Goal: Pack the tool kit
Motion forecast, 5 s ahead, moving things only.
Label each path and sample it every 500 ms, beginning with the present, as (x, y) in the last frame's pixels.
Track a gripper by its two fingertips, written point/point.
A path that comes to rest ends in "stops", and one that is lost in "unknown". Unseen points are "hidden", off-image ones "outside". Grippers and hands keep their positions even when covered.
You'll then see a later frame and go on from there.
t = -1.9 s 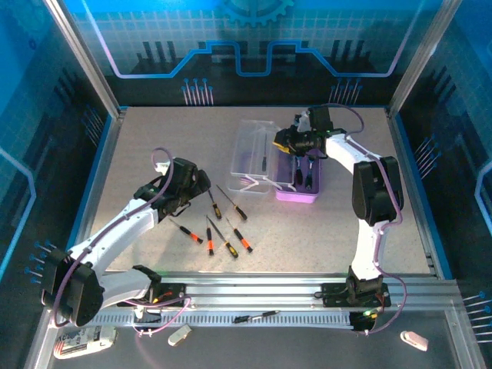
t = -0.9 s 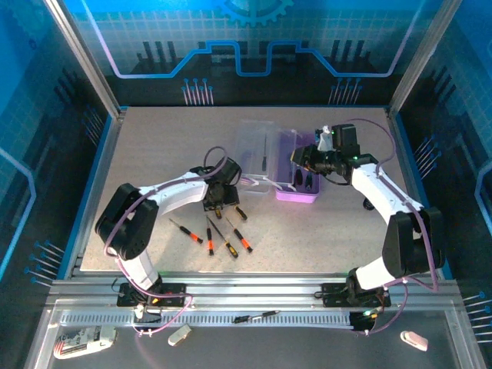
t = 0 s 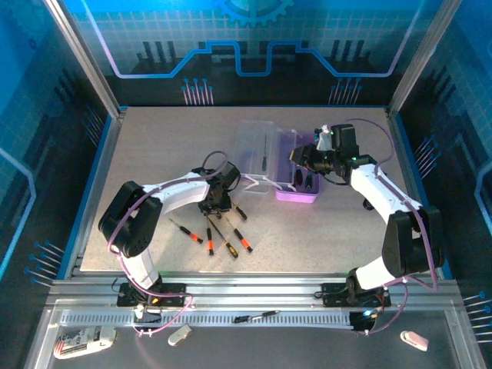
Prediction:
black and yellow screwdriver: (214, 205) (214, 205) (212, 205) (216, 183) (221, 160) (240, 148) (255, 150) (259, 152) (260, 152) (267, 151) (280, 151)
robot's left gripper: (212, 211)/(221, 209) (212, 211)/(218, 210) (211, 213)/(216, 212) (211, 209)/(213, 209) (211, 182)/(214, 181) (237, 168)/(240, 169) (258, 174)/(260, 174) (258, 177)/(260, 177) (256, 177)/(261, 178) (237, 167)/(263, 173) (205, 172)/(233, 172)
robot's right gripper: (291, 157)/(296, 160) (291, 157)/(296, 160) (289, 158)/(294, 161) (287, 156)/(292, 159) (282, 146)/(287, 149) (265, 140)/(271, 143) (262, 141)/(268, 144) (263, 143)/(266, 144) (263, 143)/(263, 144) (264, 136)/(264, 136) (292, 129)/(292, 129)

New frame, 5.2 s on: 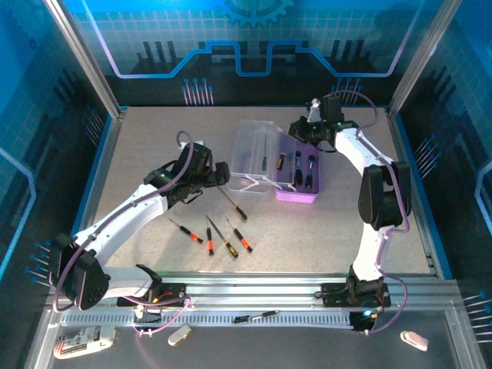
black and yellow screwdriver: (284, 153) (274, 161) (265, 155) stops
black and yellow screwdriver: (233, 204) (233, 204) (233, 204) (233, 204) (233, 204) (233, 204) hidden hidden (221, 198) (227, 170) (256, 148)
robot's left gripper: (194, 175)/(222, 171) (196, 184)/(224, 179) (199, 186)/(226, 181) (194, 200)/(216, 195) (202, 221)/(220, 216) (195, 216)/(215, 207) (178, 207)/(199, 194) (177, 207)/(199, 195) (176, 206)/(198, 193) (174, 202)/(197, 186) (187, 197)/(208, 182)
robot's right gripper: (288, 133)/(288, 133) (277, 141)/(278, 141) (275, 137)/(278, 140) (280, 134)/(283, 136) (271, 165)/(276, 165) (244, 207)/(252, 201) (236, 213)/(244, 206) (239, 214)/(242, 211) (234, 211)/(236, 209) (234, 191)/(236, 190) (264, 164)/(266, 164)

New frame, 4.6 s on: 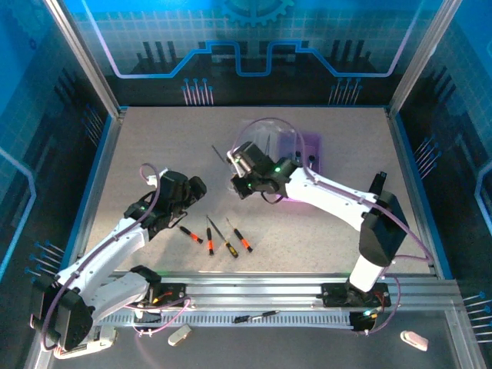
black and yellow screwdriver: (229, 164) (262, 145) (281, 143) (280, 155) (277, 160) stops
robot's left gripper: (175, 201)/(198, 185) (192, 196)/(213, 182) (206, 195)/(227, 182) (207, 194)/(227, 181) (206, 195)/(227, 183) (206, 194)/(227, 182) (186, 200)/(207, 184) (162, 205)/(180, 184) (156, 215)/(173, 193) (146, 214)/(163, 192) (146, 215)/(163, 192)
robot's right gripper: (238, 184)/(240, 182) (269, 162)/(272, 161) (283, 159)/(285, 159) (280, 165)/(283, 166) (276, 165)/(281, 167) (277, 163)/(283, 165) (281, 164)/(289, 165) (262, 189)/(271, 185) (234, 220)/(242, 215) (226, 246)/(235, 238) (228, 252)/(235, 245)

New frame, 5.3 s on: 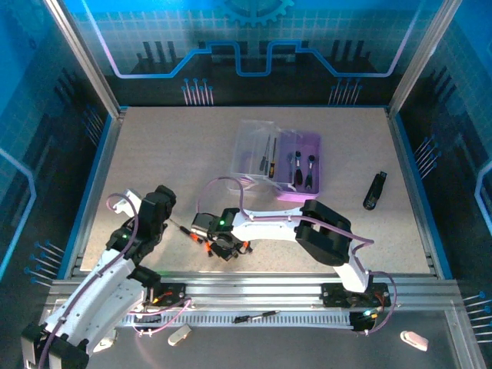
black and yellow screwdriver: (223, 238) (218, 230) (222, 192) (253, 169) (287, 151) (284, 155) stops
robot's left gripper: (145, 214)/(162, 192) (145, 214)/(162, 192) (153, 210)/(169, 188) (192, 199)/(209, 182) (220, 198)/(238, 187) (219, 194)/(238, 183) (211, 191)/(232, 181) (186, 198)/(208, 184) (174, 214)/(192, 193) (176, 224)/(193, 203) (182, 228)/(201, 210)
robot's right gripper: (229, 250)/(232, 247) (229, 241)/(231, 239) (226, 209)/(229, 208) (272, 162)/(274, 162) (285, 164)/(288, 164) (280, 162)/(286, 163) (287, 153)/(294, 155) (253, 190)/(265, 186) (237, 216)/(247, 209) (237, 232)/(246, 224) (239, 243)/(249, 234)

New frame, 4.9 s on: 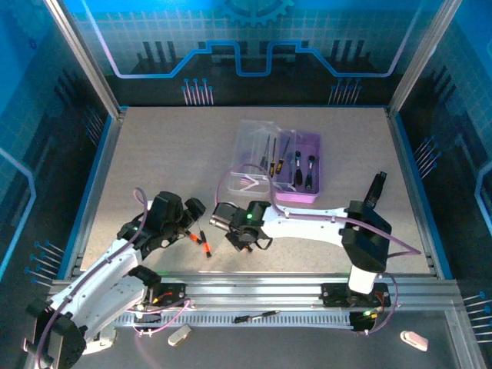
orange and black screwdriver: (241, 237) (241, 235) (242, 232) (238, 222) (239, 191) (256, 159) (260, 152) stops
robot's left gripper: (181, 226)/(200, 208) (179, 228)/(199, 212) (175, 229)/(196, 215) (172, 228)/(193, 213) (171, 227)/(192, 212) (173, 228)/(192, 211) (175, 232)/(193, 214) (176, 227)/(195, 210) (166, 222)/(186, 205) (152, 225)/(170, 204) (151, 228)/(168, 206)
robot's right gripper: (239, 239)/(248, 231) (234, 242)/(242, 235) (240, 234)/(246, 230) (240, 225)/(243, 223) (231, 187)/(234, 186) (262, 149)/(265, 149) (257, 149)/(261, 150) (255, 148)/(263, 150) (241, 153)/(251, 152) (215, 199)/(225, 194) (205, 222)/(216, 214)

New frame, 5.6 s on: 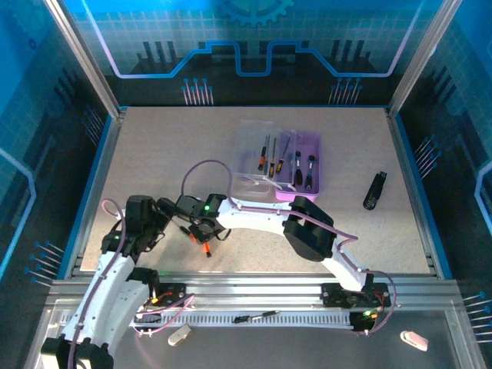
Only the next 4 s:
orange and black screwdriver: (204, 240) (209, 237) (216, 231) (220, 227) (227, 204) (234, 182) (255, 152) (257, 149) (259, 151)
robot's left gripper: (155, 230)/(170, 207) (154, 230)/(169, 207) (154, 230)/(170, 207) (156, 229)/(171, 206) (166, 224)/(180, 202) (175, 218)/(187, 197) (182, 214)/(196, 194) stops
robot's right gripper: (203, 235)/(212, 229) (202, 236)/(211, 230) (215, 230)/(222, 225) (219, 226)/(222, 223) (221, 210)/(225, 208) (227, 184)/(231, 183) (255, 149)/(258, 150) stops

